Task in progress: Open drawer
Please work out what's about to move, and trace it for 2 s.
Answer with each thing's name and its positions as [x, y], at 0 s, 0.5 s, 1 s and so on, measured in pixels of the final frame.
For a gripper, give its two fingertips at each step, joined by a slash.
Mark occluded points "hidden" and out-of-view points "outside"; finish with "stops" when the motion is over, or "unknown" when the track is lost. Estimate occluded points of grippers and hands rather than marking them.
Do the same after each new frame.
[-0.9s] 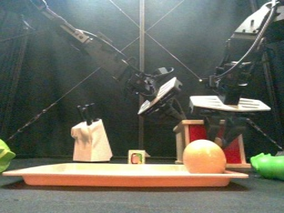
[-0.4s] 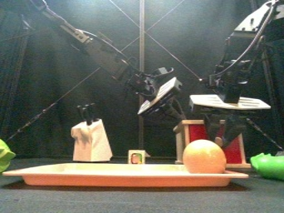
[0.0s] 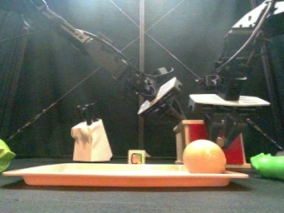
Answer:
red drawer with wooden knob: [216, 144] [219, 144] [225, 144] [228, 144] [230, 144]
robot's right gripper: [210, 141]/[226, 142] [216, 141]/[232, 141] [222, 140]/[239, 140] [226, 139]/[243, 140] [227, 139]/[244, 140]

